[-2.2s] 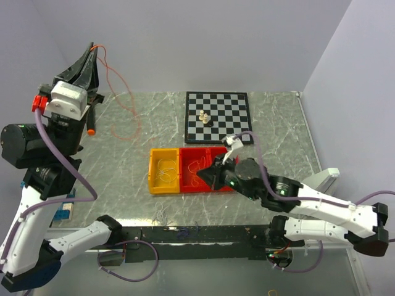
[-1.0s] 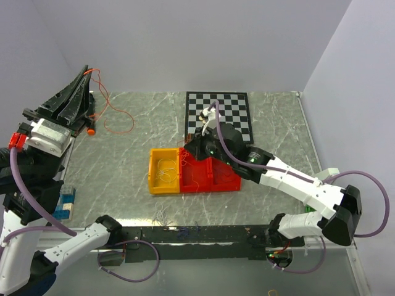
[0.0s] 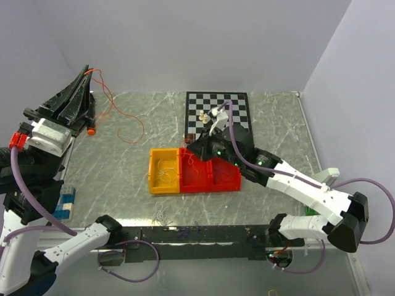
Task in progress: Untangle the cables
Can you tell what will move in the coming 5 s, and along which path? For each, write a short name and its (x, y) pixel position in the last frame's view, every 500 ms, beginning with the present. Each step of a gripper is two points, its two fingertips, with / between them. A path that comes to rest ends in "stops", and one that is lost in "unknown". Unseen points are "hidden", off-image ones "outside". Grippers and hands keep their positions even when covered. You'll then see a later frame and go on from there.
long orange cable: (113, 109) (123, 119) (133, 116) (183, 110) (198, 128) (203, 148) (200, 165) (198, 174) (200, 167) stops
short orange cable: (190, 156) (192, 165) (194, 170) (199, 171) (199, 171) (199, 171) (199, 171) (199, 171) (199, 171) (199, 171) hidden
robot's left gripper: (92, 65)/(92, 65) (93, 66)/(93, 66) (122, 65)/(122, 65) (173, 66)/(173, 66) (196, 85)/(197, 85) (198, 115)/(198, 115) (189, 128)/(189, 128) (179, 131)/(179, 131) (191, 108)/(191, 108) (198, 146)/(198, 146) (200, 163)/(200, 163)
robot's right gripper: (188, 146)/(188, 146) (194, 163)/(194, 163) (189, 175)/(198, 174) (201, 162)/(214, 159) (226, 168)/(240, 168) (231, 167)/(246, 168) (233, 166)/(248, 168) stops

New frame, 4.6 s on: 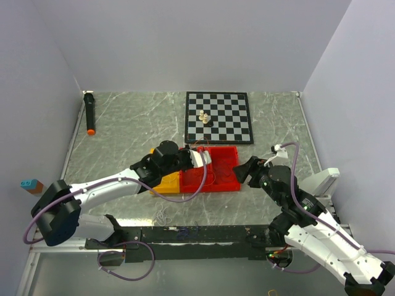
thin purple cable: (186, 232) (186, 232) (186, 232) (186, 232) (186, 232) (186, 232) (192, 232) (206, 196) (222, 167) (221, 167) (219, 168)
robot's left gripper: (200, 153)/(200, 153) (201, 171)/(201, 172) (200, 174)/(201, 185) (203, 147)/(206, 173) (167, 172)/(164, 196) (158, 191)/(152, 214) (163, 190)/(155, 212) (162, 198)/(151, 216) (161, 206)/(156, 212) (166, 194)/(165, 194) (166, 200)/(155, 215)
robot's right gripper: (233, 168)/(248, 170) (234, 167)/(249, 170) (233, 169)/(248, 172) (226, 174)/(241, 175) (203, 224)/(216, 215) (191, 227)/(199, 220) (198, 226)/(198, 226) (208, 192)/(208, 192) (232, 158)/(232, 158) (228, 160)/(228, 160) (225, 163)/(225, 163)

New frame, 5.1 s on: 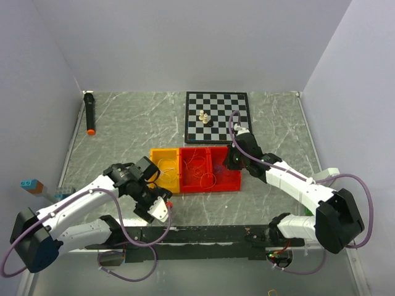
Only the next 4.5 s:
thin white cable: hidden hidden hidden hidden (184, 179) (180, 171) (173, 172) (167, 176) stops
robot's left gripper: (166, 203)/(154, 218) (167, 211)/(161, 217) (165, 214)/(159, 220) (164, 212)/(164, 212) (179, 181)/(179, 181) (175, 171)/(175, 172) (172, 165)/(172, 165) (165, 156)/(168, 168) (154, 109)/(170, 124) (129, 134)/(149, 147)
robot's right gripper: (224, 163)/(224, 163) (221, 163)/(230, 163) (225, 157)/(234, 157) (229, 156)/(234, 156) (231, 157)/(237, 157) (232, 157)/(239, 158) (235, 156)/(244, 157) (236, 156)/(246, 157) (229, 158)/(248, 159) (233, 159)/(252, 160)

